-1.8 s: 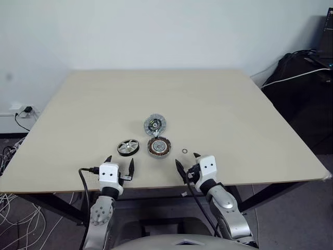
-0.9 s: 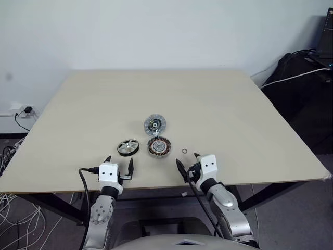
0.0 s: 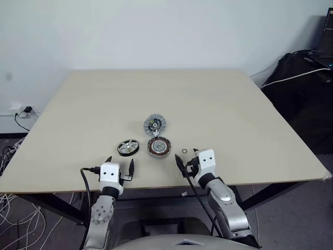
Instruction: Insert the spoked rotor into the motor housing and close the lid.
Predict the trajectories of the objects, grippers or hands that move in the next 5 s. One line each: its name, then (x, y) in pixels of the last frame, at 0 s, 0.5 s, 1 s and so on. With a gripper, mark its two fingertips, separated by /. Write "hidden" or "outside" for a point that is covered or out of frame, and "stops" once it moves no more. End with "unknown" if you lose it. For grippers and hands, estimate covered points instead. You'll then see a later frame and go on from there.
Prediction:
right gripper: (175, 154)/(194, 148) (173, 155)/(190, 148) (175, 152)/(191, 145) (174, 151)/(189, 145) (176, 151)/(187, 146) (181, 151)/(184, 149) (165, 146)/(167, 144) (156, 143)/(158, 142) stops

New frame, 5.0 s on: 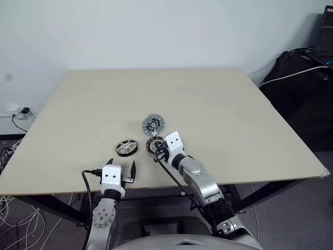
left gripper: (113, 158)/(134, 160) (113, 158)/(135, 160) (113, 158)/(135, 160) (113, 158)/(135, 160) (113, 158)/(135, 160) (113, 157)/(135, 160) (112, 157)/(134, 159) (113, 157)/(132, 156) (119, 154)/(130, 151) (126, 151)/(128, 148) (126, 150)/(128, 145)
right gripper: (156, 144)/(158, 142) (156, 145)/(158, 144) (156, 146)/(158, 144) (157, 145)/(159, 143) (157, 145)/(159, 144) (157, 145)/(160, 141) (157, 145)/(160, 141) (155, 142)/(159, 141) (155, 142)/(158, 141) (159, 151)/(160, 149) (161, 158)/(163, 156)

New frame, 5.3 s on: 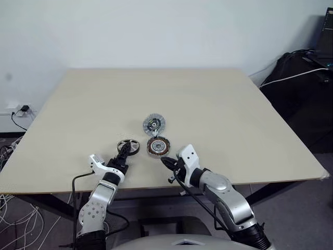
spoked rotor: (129, 147) (130, 148) (131, 149) (137, 146) (154, 141) (159, 145) (159, 144) (159, 143) (159, 143) (161, 141) (163, 140)
left gripper: (126, 149)/(129, 142) (124, 152)/(126, 149) (125, 154)/(126, 150) (130, 151)/(131, 148) (146, 146)/(148, 142) (151, 148)/(153, 145) (152, 147)/(155, 144) (151, 147)/(154, 143) (151, 147)/(154, 143) (153, 144)/(156, 141) (155, 143)/(158, 139)
right gripper: (161, 159)/(163, 157) (161, 159)/(163, 157) (161, 158)/(163, 156) (161, 159)/(164, 157) (164, 161)/(166, 159) (166, 163)/(169, 161) stops

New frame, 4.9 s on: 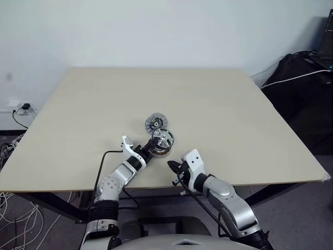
spoked rotor: (163, 139) (163, 141) (163, 143) (163, 143) (163, 143) (163, 143) (163, 143) (161, 144) (158, 145) stops
left gripper: (155, 142)/(158, 138) (154, 144)/(157, 138) (153, 145)/(157, 136) (152, 147)/(156, 139) (142, 154)/(144, 149) (140, 157)/(144, 152) (143, 158)/(145, 154) (145, 162)/(148, 157) (145, 163)/(148, 159) stops
right gripper: (167, 162)/(169, 160) (167, 162)/(169, 160) (166, 162)/(169, 160) (166, 162)/(169, 160) (169, 160)/(171, 159) (180, 151)/(182, 149) (176, 148)/(179, 146) (172, 145)/(175, 144) (166, 144)/(168, 143) (155, 144)/(157, 142) (152, 139)/(154, 138)

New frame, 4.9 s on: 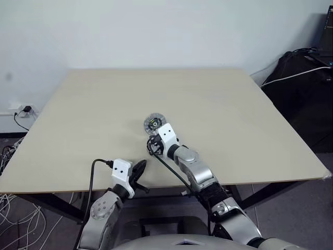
spoked rotor: (158, 145) (158, 145) (158, 145) (158, 145) (158, 145) (158, 145) (158, 145) (162, 144) (171, 143) (179, 142) (185, 152)
motor housing with copper coils: (158, 147) (158, 147) (158, 147) (158, 147) (158, 147) (158, 147) (158, 147) (162, 146) (169, 145) (177, 144) (183, 155)
round motor lid with circuit board: (155, 124) (155, 124) (155, 124) (155, 124) (155, 124) (155, 124) (156, 123) (167, 124) (178, 124) (189, 124) (197, 137)
right gripper: (151, 139)/(153, 137) (155, 142)/(158, 141) (157, 147)/(160, 143) (161, 151)/(163, 141) (162, 155)/(163, 140) (161, 155)/(162, 139) (161, 154)/(162, 139) (164, 152)/(166, 139) (171, 150)/(174, 138) (179, 149)/(181, 136) (182, 159)/(188, 147)

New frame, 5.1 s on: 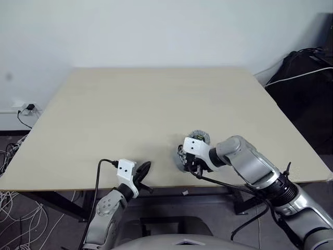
spoked rotor: (186, 155) (177, 152) (174, 146) (171, 146) (169, 148) (169, 148) (169, 148) (169, 148) (171, 146) (178, 144) (180, 153)
motor housing with copper coils: (185, 158) (175, 155) (172, 149) (170, 149) (169, 149) (169, 149) (169, 149) (169, 149) (170, 148) (176, 146) (177, 155)
round motor lid with circuit board: (198, 140) (195, 137) (192, 134) (188, 133) (184, 132) (184, 132) (184, 132) (184, 132) (191, 135) (197, 140) (202, 155)
right gripper: (183, 162)/(189, 149) (173, 157)/(182, 146) (169, 150)/(179, 141) (165, 152)/(177, 140) (164, 156)/(175, 141) (170, 158)/(173, 141) (174, 159)/(174, 143) (172, 156)/(172, 143) (173, 154)/(173, 141) (178, 152)/(179, 139) (179, 161)/(180, 148)

